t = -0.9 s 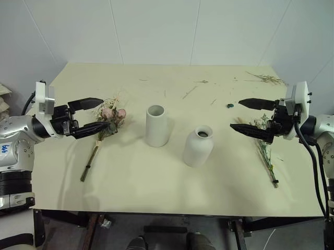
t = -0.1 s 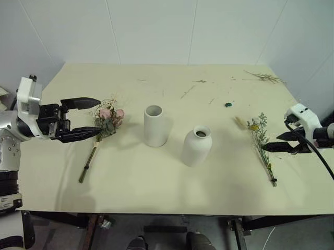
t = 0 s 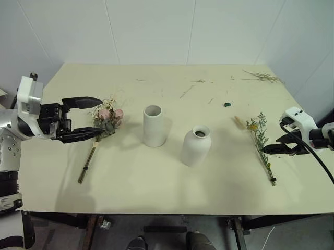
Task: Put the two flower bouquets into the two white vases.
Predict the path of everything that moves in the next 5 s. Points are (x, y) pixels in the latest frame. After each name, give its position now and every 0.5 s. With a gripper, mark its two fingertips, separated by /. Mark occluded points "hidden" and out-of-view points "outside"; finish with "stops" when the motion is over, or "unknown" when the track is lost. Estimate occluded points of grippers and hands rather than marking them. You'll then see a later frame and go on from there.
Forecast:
pink rose bouquet: (103, 130) (103, 130) (103, 130) (103, 130) (103, 130) (103, 130) (103, 130) (103, 130) (103, 130) (107, 131) (102, 98)
green and yellow bouquet: (259, 143) (259, 143) (253, 139) (261, 61) (251, 50) (237, 67) (223, 87) (214, 98) (207, 107) stops
left gripper: (103, 102)/(105, 130) (104, 105)/(108, 134) (106, 101)/(111, 132) (109, 99)/(113, 126) (112, 97)/(116, 122) (114, 94)/(118, 119) (112, 97)/(117, 120) (102, 123)/(108, 135) (94, 146)/(101, 149) (94, 150)/(98, 152) (95, 125)/(97, 127)
right gripper: (276, 141)/(260, 150) (266, 150)/(254, 156) (261, 149)/(256, 152) (252, 91)/(249, 93) (236, 81)/(232, 84) (219, 98)/(214, 103) (212, 106)/(204, 117) (230, 96)/(222, 115) (244, 88)/(236, 114) (239, 94)/(233, 120) (236, 101)/(232, 129)

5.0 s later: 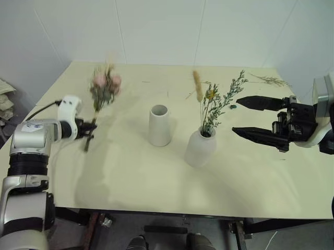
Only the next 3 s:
pink rose bouquet: (102, 98) (111, 13) (135, 18) (140, 30) (138, 52) (134, 77) (134, 77)
left gripper: (95, 125)/(97, 127) (127, 55)/(130, 57) (150, 61)/(153, 63) (155, 81)/(157, 83) (139, 92)/(144, 100) (119, 102)/(125, 118) (105, 123)/(109, 142)
right gripper: (236, 101)/(232, 129) (239, 115)/(235, 140) (242, 118)/(235, 143) (243, 116)/(234, 139) (243, 114)/(233, 137) (242, 113)/(233, 135) (246, 118)/(240, 139)

